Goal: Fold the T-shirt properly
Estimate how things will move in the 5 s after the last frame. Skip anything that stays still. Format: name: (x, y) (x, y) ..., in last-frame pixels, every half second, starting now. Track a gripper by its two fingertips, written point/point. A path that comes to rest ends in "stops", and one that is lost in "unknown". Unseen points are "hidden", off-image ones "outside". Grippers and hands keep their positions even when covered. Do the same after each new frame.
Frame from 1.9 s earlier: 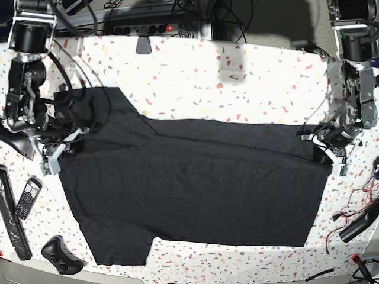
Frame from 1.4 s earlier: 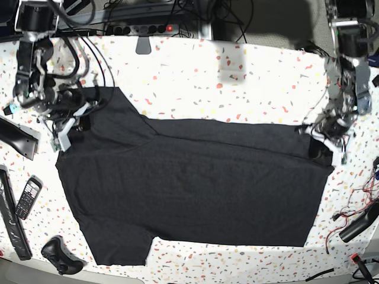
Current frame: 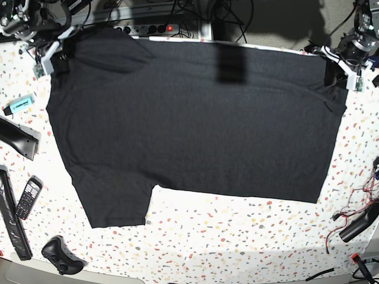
robot's left gripper: (322, 82)/(321, 82) (337, 123)/(333, 121) (347, 192)/(341, 191) (331, 203)/(325, 202) (323, 189)/(315, 189) (327, 200)/(319, 199) (321, 189)/(314, 188) (311, 189)/(311, 189) (320, 189)/(319, 189) (329, 192)/(320, 192) (319, 193)/(309, 193)
robot's right gripper: (67, 62)/(67, 62) (66, 99)/(61, 101) (59, 139)/(50, 142) (60, 120)/(52, 123) (60, 119)/(52, 123) (60, 119)/(52, 123) (64, 121)/(56, 124) (64, 121)/(56, 124) (61, 139)/(53, 142) (61, 136)/(53, 139) (62, 130)/(53, 133)

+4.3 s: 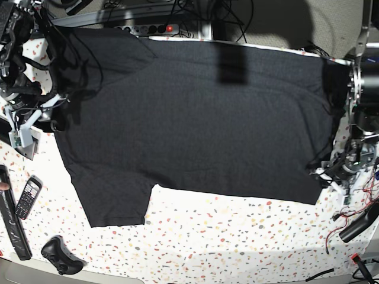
robot's left gripper: (333, 189)/(324, 189) (318, 193)/(309, 193) (319, 206)/(310, 206) (324, 189)/(314, 189) (311, 185)/(311, 185) (311, 186)/(310, 186) (310, 185)/(310, 185) (311, 185)/(310, 185) (311, 185)/(310, 185) (298, 188)/(298, 188) (311, 205)/(310, 205)
robot's right gripper: (61, 136)/(53, 139) (62, 132)/(53, 135) (62, 130)/(53, 133) (62, 128)/(53, 132) (62, 128)/(53, 131) (63, 142)/(55, 144) (75, 196)/(62, 197) (69, 190)/(56, 190) (72, 173)/(64, 172) (68, 172)/(68, 172) (74, 197)/(74, 197)

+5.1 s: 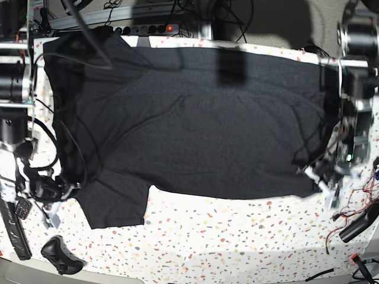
black T-shirt: (182, 124) (182, 116) (183, 109) (184, 102) (184, 95) (185, 92) stops
robot's left gripper: (314, 197)/(313, 197) (318, 176)/(317, 176) (316, 184)/(316, 184) (333, 179)/(333, 179) (342, 154)/(342, 154) (341, 138)/(341, 138) (344, 135)/(343, 135) (351, 136)/(338, 134) (348, 147)/(335, 146) (342, 148)/(329, 147) (342, 149)/(329, 147)
robot's right gripper: (72, 198)/(72, 198) (58, 186)/(57, 186) (37, 170)/(37, 170) (33, 149)/(33, 149) (46, 131)/(46, 131) (47, 119)/(46, 119) (46, 118)/(46, 118) (53, 129)/(41, 131) (54, 160)/(43, 160) (72, 172)/(60, 172) (74, 159)/(64, 158)

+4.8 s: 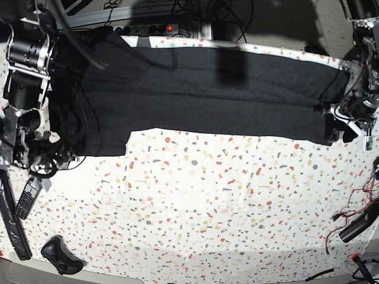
black T-shirt: (185, 91) (185, 91) (185, 91) (186, 90) (189, 89) (191, 89) (191, 89) (191, 89) (189, 89) (187, 89) (217, 92)
robot's left gripper: (342, 149)/(329, 147) (342, 149)/(329, 148) (342, 149)/(329, 147) (342, 149)/(329, 148) (342, 148)/(329, 147) (342, 147)/(329, 146) (342, 147)/(329, 146) (348, 138)/(335, 136) (327, 118)/(318, 117) (319, 119)/(317, 119) (367, 129)/(365, 129)
robot's right gripper: (74, 163)/(63, 162) (70, 158)/(67, 157) (73, 173)/(73, 173) (91, 139)/(90, 140) (121, 97)/(121, 97) (140, 75)/(140, 75) (143, 71)/(135, 79) (122, 95)/(113, 102) (117, 96)/(107, 103) (117, 96)/(107, 103) (118, 103)/(108, 110)

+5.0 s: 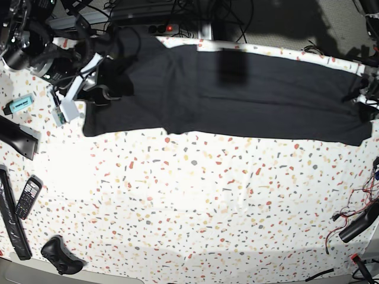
black T-shirt: (217, 92) (204, 90) (191, 89) (186, 89) stops
robot's left gripper: (367, 129)/(365, 129) (354, 135)/(352, 135) (254, 111)/(252, 110) (225, 121)/(223, 119) (227, 133)/(213, 123) (244, 105)/(242, 104) (222, 81)/(221, 81) (196, 105)/(196, 105) (213, 125)/(212, 125) (196, 140)/(196, 140) (236, 165)/(228, 159)
robot's right gripper: (118, 103)/(108, 110) (114, 111)/(104, 118) (114, 113)/(104, 120) (114, 113)/(104, 120) (114, 111)/(104, 119) (113, 111)/(104, 119) (113, 111)/(104, 118) (112, 111)/(102, 118) (111, 111)/(101, 118) (111, 111)/(101, 118) (70, 114)/(53, 121)

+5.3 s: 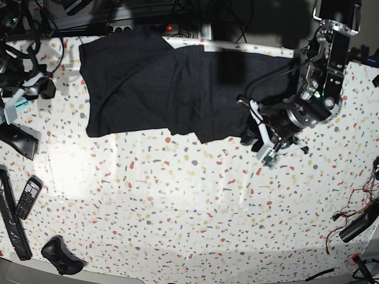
black T-shirt: (187, 89) (187, 89) (187, 89) (173, 91) (160, 93) (165, 105) (198, 105) (210, 103) (214, 102) stops
robot's left gripper: (247, 154)/(239, 148) (247, 151)/(239, 145) (247, 151)/(239, 145) (247, 151)/(239, 145) (250, 142)/(242, 136) (259, 112)/(252, 105) (256, 104)/(248, 98) (255, 104)/(248, 98) (264, 108)/(256, 102) (264, 138)/(255, 132) (212, 124)/(203, 112)
robot's right gripper: (49, 105)/(35, 110) (72, 87)/(62, 89) (101, 107)/(91, 109) (117, 108)/(114, 108) (86, 117)/(85, 117) (95, 143)/(94, 143) (192, 139)/(190, 140) (245, 128)/(243, 129) (277, 137)/(266, 147) (216, 165)/(203, 172) (116, 163)/(104, 166)

